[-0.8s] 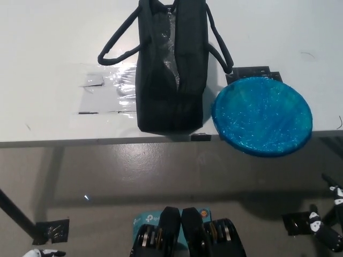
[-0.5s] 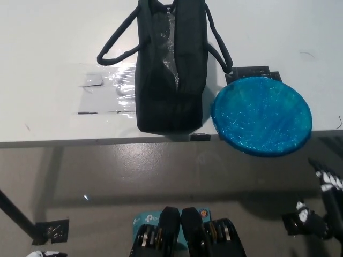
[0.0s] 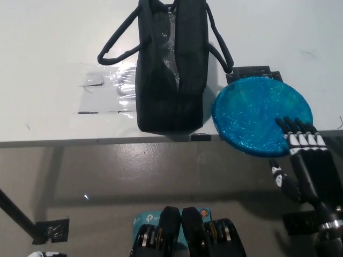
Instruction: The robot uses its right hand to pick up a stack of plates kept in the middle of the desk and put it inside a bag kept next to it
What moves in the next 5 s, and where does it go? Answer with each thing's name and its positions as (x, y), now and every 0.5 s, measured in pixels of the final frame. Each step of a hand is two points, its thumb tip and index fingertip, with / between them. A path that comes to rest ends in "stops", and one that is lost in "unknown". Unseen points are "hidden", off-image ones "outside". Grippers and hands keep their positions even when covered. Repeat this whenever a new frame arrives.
blue plastic-wrapped plate stack: (262, 117) (262, 117) (262, 117) (261, 116) (258, 102) (253, 94) (254, 87) (262, 79) (294, 71) (315, 56) (287, 13)
right robot hand: (272, 160)/(277, 119) (274, 153)/(268, 119) (278, 152)/(272, 125) (277, 154)/(270, 132) (274, 137)/(267, 114) (263, 127)/(259, 109) (262, 118)/(264, 103) (273, 108)/(281, 94) (308, 93)/(316, 82) (337, 69)/(342, 59) (327, 8)/(332, 2)
left robot hand: (66, 255)/(59, 256) (66, 254)/(59, 256) (66, 256)/(59, 256) (66, 256)/(60, 256) (71, 254)/(64, 256) (74, 251)/(67, 256) stops

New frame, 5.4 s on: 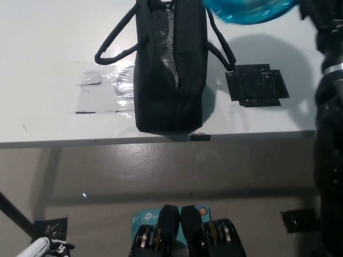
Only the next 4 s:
blue plastic-wrapped plate stack: (250, 0) (211, 14) (200, 25) (185, 38) (181, 40) (174, 43) (174, 45) stops
right robot hand: (294, 0)/(307, 0) (244, 0)/(260, 0) (224, 7)/(241, 0) (198, 26)/(213, 20) (185, 29)/(200, 18) (166, 46)/(195, 9) (191, 16)/(233, 1) (281, 113)/(310, 82) (300, 204)/(318, 170)
left robot hand: (74, 247)/(68, 256) (74, 245)/(68, 256) (75, 246)/(69, 256) (80, 248)/(73, 256) (81, 250)/(74, 256) (83, 251)/(76, 256) (83, 253)/(76, 256) stops

